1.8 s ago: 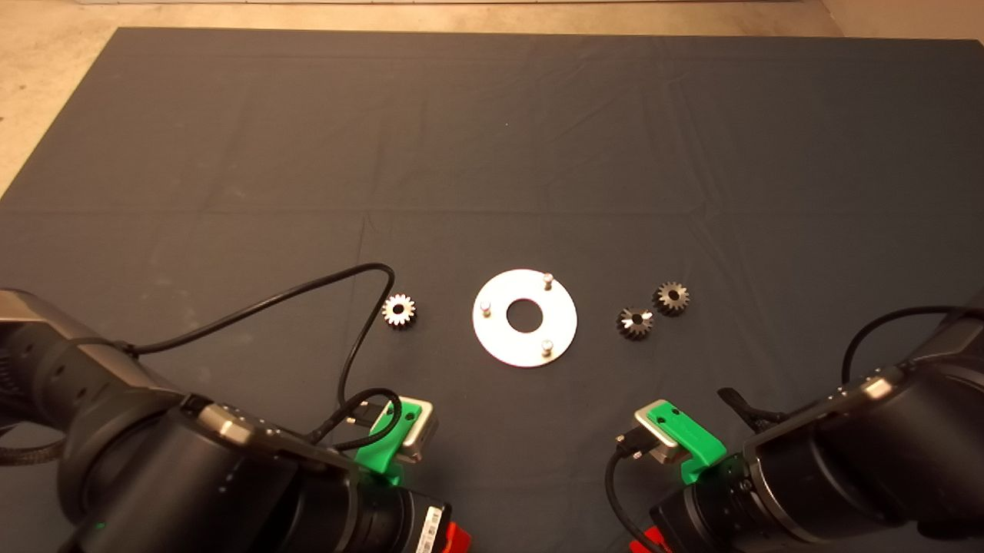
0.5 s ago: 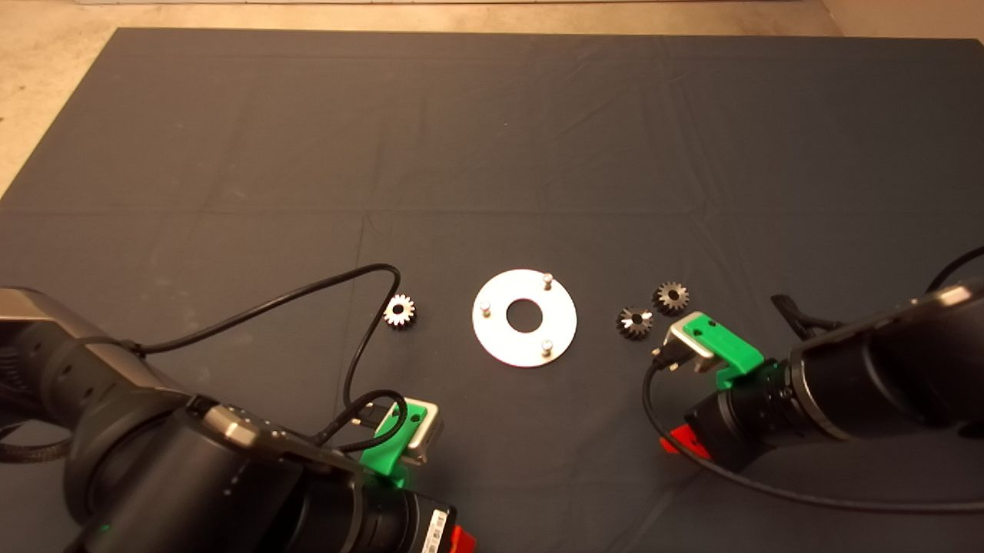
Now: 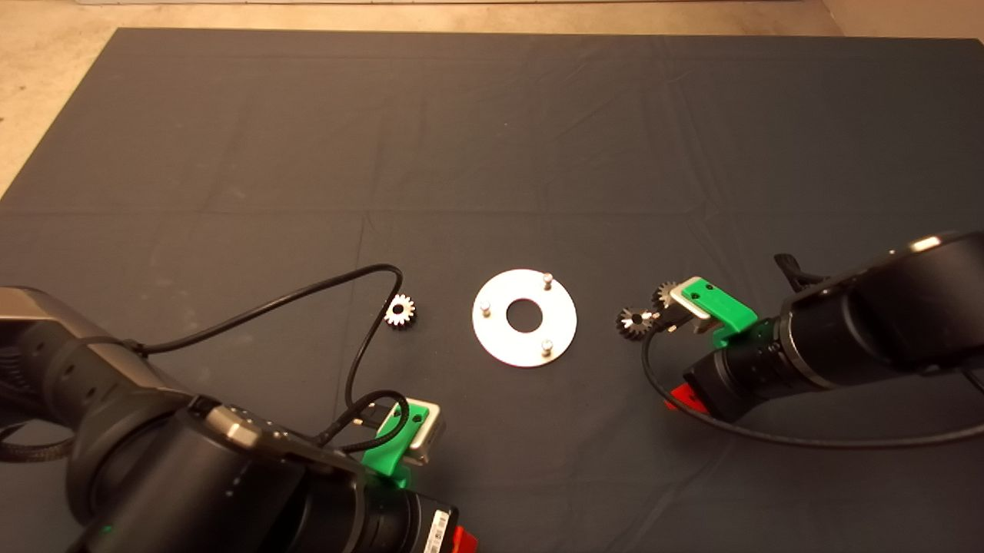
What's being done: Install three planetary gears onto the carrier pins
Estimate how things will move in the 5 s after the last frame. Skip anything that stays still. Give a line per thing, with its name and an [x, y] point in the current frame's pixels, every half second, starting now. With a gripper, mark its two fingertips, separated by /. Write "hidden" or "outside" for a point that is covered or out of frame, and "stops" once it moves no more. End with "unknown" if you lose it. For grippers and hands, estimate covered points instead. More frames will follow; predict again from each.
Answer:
robot's right gripper: [672, 402]/[709, 377] [670, 372]/[706, 349] [653, 365]/[688, 340] [650, 358]/[689, 332] [649, 342]/[688, 318] [643, 341]/[681, 318] [636, 342]/[673, 318] [629, 342]/[667, 318] stops

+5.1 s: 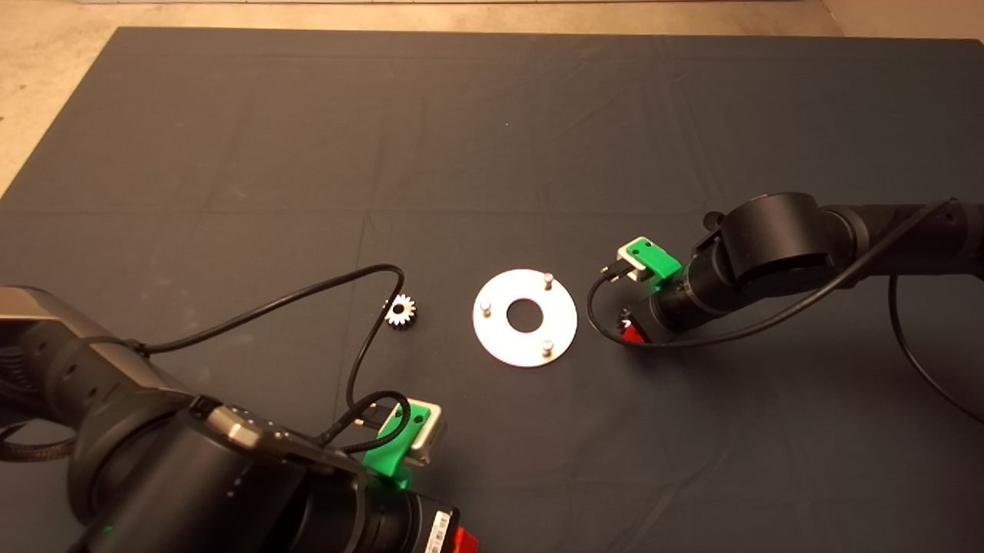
small metal gear: [635, 323] [635, 323] [635, 323] [634, 323] [633, 323] [633, 323] [631, 328] [625, 314] [607, 304] [550, 326] [544, 333]
robot's right gripper: [630, 336]/[663, 316] [629, 334]/[659, 317] [629, 333]/[656, 317] [628, 332]/[650, 319] [629, 330]/[649, 318] [629, 330]/[648, 319] [626, 338]/[644, 326] [624, 326]/[641, 313] [607, 316]/[623, 301] [549, 346]/[564, 327] [544, 351]/[559, 334]

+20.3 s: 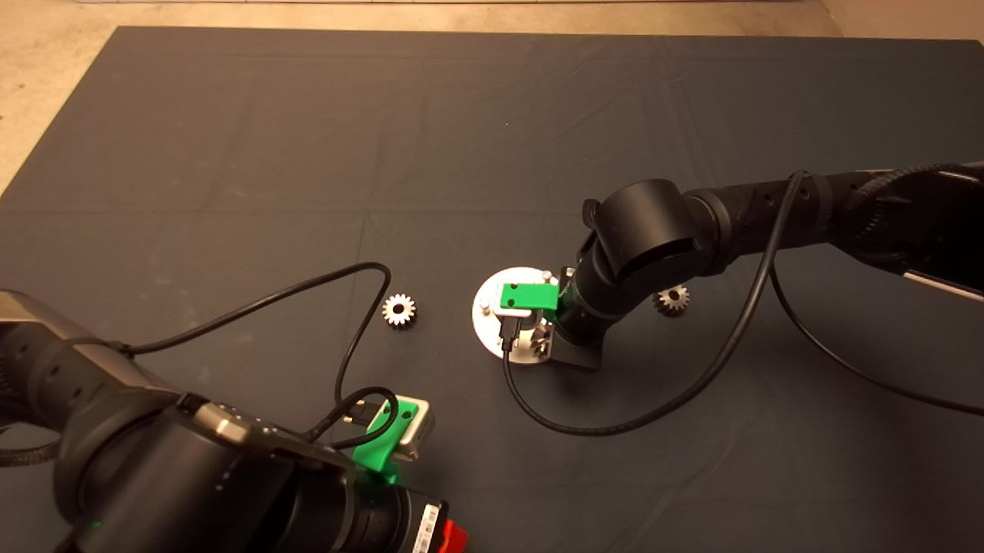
robot's right gripper: [553, 351]/[556, 331] [553, 353]/[556, 330] [552, 357]/[556, 325] [558, 366]/[563, 322] [610, 375]/[617, 325] [673, 359]/[692, 316] [681, 335]/[706, 296] [681, 314]/[710, 280] [662, 309]/[693, 277] stops

